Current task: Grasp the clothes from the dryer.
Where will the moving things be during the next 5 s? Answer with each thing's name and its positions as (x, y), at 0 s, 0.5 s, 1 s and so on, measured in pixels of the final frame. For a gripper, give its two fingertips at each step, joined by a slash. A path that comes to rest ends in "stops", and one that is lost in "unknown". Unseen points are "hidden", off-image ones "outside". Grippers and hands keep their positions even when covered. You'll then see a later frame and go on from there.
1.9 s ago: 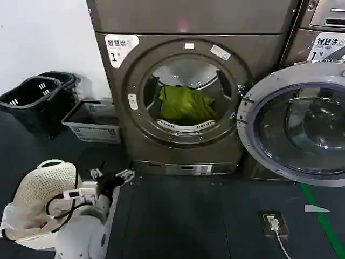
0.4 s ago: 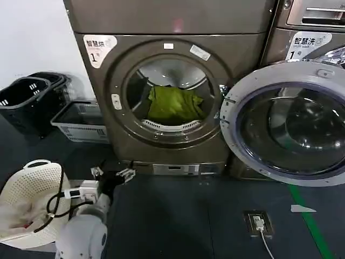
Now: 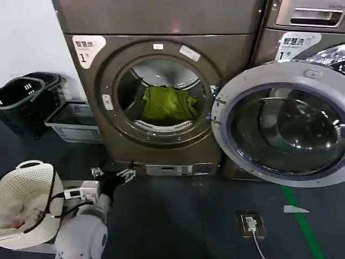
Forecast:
green shirt: (169, 106) (163, 105) (156, 106) (157, 107) (157, 109) (157, 113) (155, 120) (154, 128) (153, 136) (151, 145) (151, 159)
robot's left gripper: (109, 162)/(130, 163) (113, 161)/(133, 162) (113, 161)/(134, 162) (113, 160)/(134, 161) (114, 160)/(134, 161) (114, 162)/(134, 162) (114, 162)/(135, 163) (115, 161)/(136, 162) (116, 162)/(136, 163) (120, 157)/(140, 158) (126, 133)/(143, 134)

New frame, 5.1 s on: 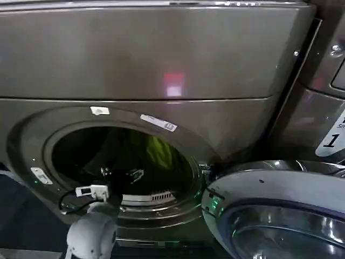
robot's left gripper: (128, 127)/(145, 128) (143, 111)/(157, 118) (155, 123)/(157, 138) (159, 136)/(158, 151) (163, 148)/(162, 163) (163, 157)/(163, 171) (164, 165)/(164, 172) (165, 170)/(165, 170) (167, 167)/(167, 167) (168, 132)/(168, 132) (150, 112)/(150, 112)

